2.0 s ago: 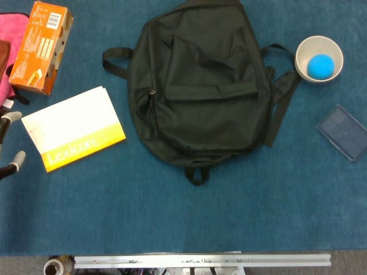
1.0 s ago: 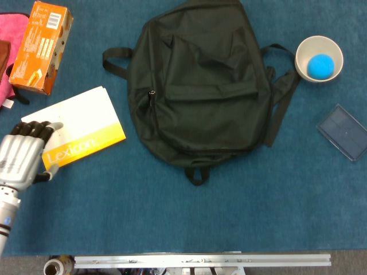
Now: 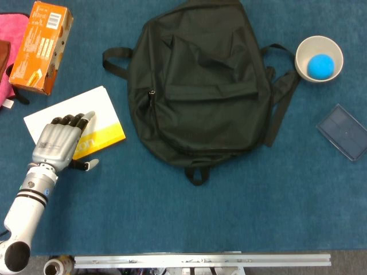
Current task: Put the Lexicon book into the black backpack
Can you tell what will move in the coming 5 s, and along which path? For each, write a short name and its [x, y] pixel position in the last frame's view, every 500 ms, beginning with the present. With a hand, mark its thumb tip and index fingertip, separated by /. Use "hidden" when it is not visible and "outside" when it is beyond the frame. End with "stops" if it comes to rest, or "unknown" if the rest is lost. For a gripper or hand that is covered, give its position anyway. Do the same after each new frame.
white and yellow Lexicon book: [75, 128] [76, 128] [76, 128] [76, 127] [73, 120] [66, 111] [61, 111] [63, 115] [69, 125] [69, 130] [68, 129]
left robot hand: [97, 161]/[93, 113] [88, 160]/[95, 110] [89, 159]/[96, 109] [89, 154]/[95, 106] [86, 142]/[92, 105] [75, 121]/[76, 105] [70, 111]/[70, 96] [71, 115]/[73, 102] [75, 125]/[80, 115] [75, 130]/[81, 121] [74, 128]/[79, 119]
right robot hand: outside outside outside outside outside outside outside outside [306, 152]/[298, 103] [250, 156]/[233, 114] [220, 152]/[201, 113]

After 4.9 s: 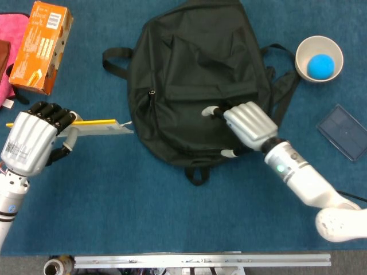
white and yellow Lexicon book: [68, 129] [67, 127] [66, 125] [73, 122] [105, 123] [137, 124] [162, 122] [170, 117] [175, 116] [185, 115] [186, 115]
left robot hand: [75, 129]/[79, 119] [73, 127]/[78, 117] [73, 124]/[77, 114] [78, 123]/[84, 113] [109, 125]/[115, 115] [140, 126]/[146, 116] [164, 124]/[171, 115] [173, 121]/[179, 112] [179, 121]/[185, 112] [190, 120]/[196, 111] [193, 119]/[198, 108]
right robot hand: [222, 152]/[203, 113] [210, 149]/[192, 113] [210, 123]/[197, 103] [206, 92]/[197, 83] [197, 62]/[186, 55] [193, 46]/[181, 40] [194, 40]/[181, 35] [196, 37]/[182, 32] [198, 35]/[184, 30] [201, 30]/[186, 25] [200, 27]/[184, 21]

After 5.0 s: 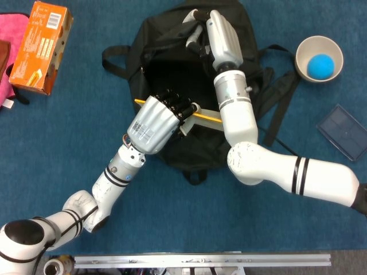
white and yellow Lexicon book: [186, 115] [191, 109] [197, 103] [197, 108] [194, 113] [189, 113] [189, 106] [191, 94] [192, 89] [196, 90] [195, 88]
left robot hand: [193, 119]/[198, 108] [197, 112]/[204, 101] [203, 106]/[209, 95] [203, 112]/[208, 99] [197, 125]/[205, 108] [186, 132]/[196, 115] [181, 129]/[188, 113] [183, 119]/[190, 101] [187, 114]/[194, 96] [194, 117]/[203, 99] [193, 114]/[201, 96]

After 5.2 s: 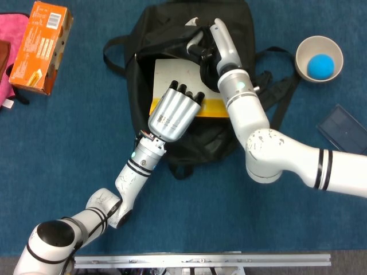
white and yellow Lexicon book: [195, 88] [195, 88] [196, 95] [194, 91] [193, 87] [191, 85] [192, 88] [190, 89] [189, 90] [188, 91] hidden
left robot hand: [193, 114]/[201, 96] [193, 114]/[201, 96] [196, 117]/[205, 99] [192, 113]/[201, 95] [185, 109]/[195, 89] [169, 107]/[180, 82] [153, 113]/[166, 82] [128, 110]/[139, 77] [107, 105]/[115, 69] [91, 101]/[97, 62] [87, 100]/[93, 56]
right robot hand: [202, 33]/[186, 24] [206, 33]/[191, 23] [214, 32]/[198, 23] [215, 33]/[200, 25] [217, 33]/[202, 25] [222, 33]/[206, 25] [225, 34]/[210, 26] [224, 37]/[209, 29] [212, 50]/[201, 31] [193, 68]/[191, 32] [192, 87]/[200, 29]

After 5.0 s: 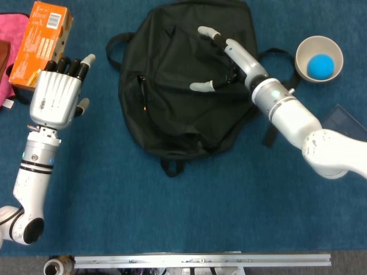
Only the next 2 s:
left robot hand: [87, 100]/[93, 56] [79, 98]/[84, 53] [71, 97]/[74, 52] [60, 99]/[58, 53] [36, 107]/[30, 61]
right robot hand: [192, 87]/[200, 29] [217, 80]/[226, 19] [261, 52]/[263, 9] [310, 59]/[306, 19] [361, 71]/[361, 35]

